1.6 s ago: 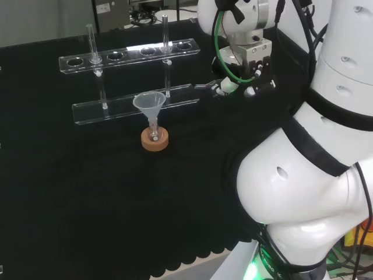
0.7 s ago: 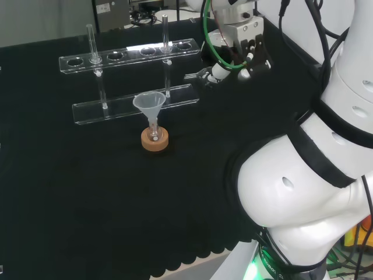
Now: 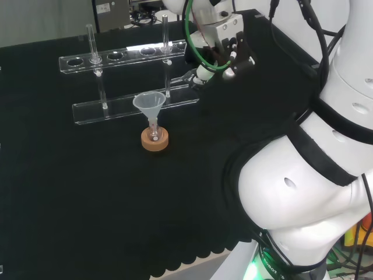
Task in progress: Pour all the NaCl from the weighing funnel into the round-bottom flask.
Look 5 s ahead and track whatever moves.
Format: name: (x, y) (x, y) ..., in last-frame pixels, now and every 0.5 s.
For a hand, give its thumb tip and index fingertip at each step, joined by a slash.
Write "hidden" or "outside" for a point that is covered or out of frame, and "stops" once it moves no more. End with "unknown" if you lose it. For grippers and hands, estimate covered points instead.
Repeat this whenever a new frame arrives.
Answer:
glass weighing funnel: (188, 78) (182, 81) (177, 84) (175, 84) (173, 85) (171, 87) (170, 89) (168, 89) (177, 85) (166, 87) (166, 87)
robot hand: (197, 82)/(200, 73) (191, 84)/(194, 75) (187, 86)/(188, 77) (185, 86)/(186, 78) (183, 87)/(184, 78) (181, 88)/(181, 79) (179, 89)/(179, 80) (177, 89)/(177, 80) (185, 86)/(185, 77) (175, 87)/(174, 79) (175, 87)/(174, 79)

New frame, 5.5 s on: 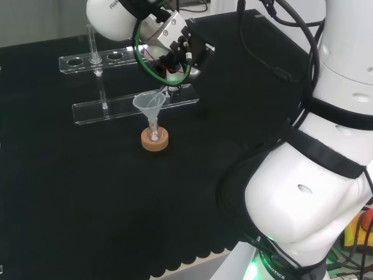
robot hand: (174, 87)/(173, 79) (173, 88)/(172, 79) (173, 88)/(171, 79) (173, 88)/(171, 79) (173, 87)/(171, 79) (171, 87)/(169, 79) (170, 88)/(167, 80) (168, 87)/(166, 79) (168, 87)/(166, 79) stops

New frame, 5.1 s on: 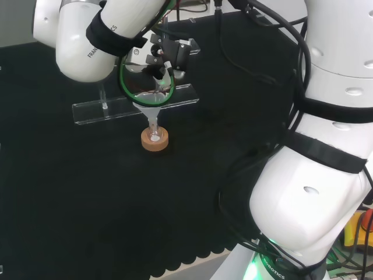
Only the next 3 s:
glass weighing funnel: (159, 90) (158, 90) (157, 90) (158, 90) (160, 86) (166, 83) (172, 79)
robot hand: (166, 87)/(163, 79) (164, 88)/(161, 80) (163, 88)/(160, 80) (164, 88)/(161, 79) (168, 84)/(165, 76) (174, 81)/(172, 73) (182, 79)/(180, 70)

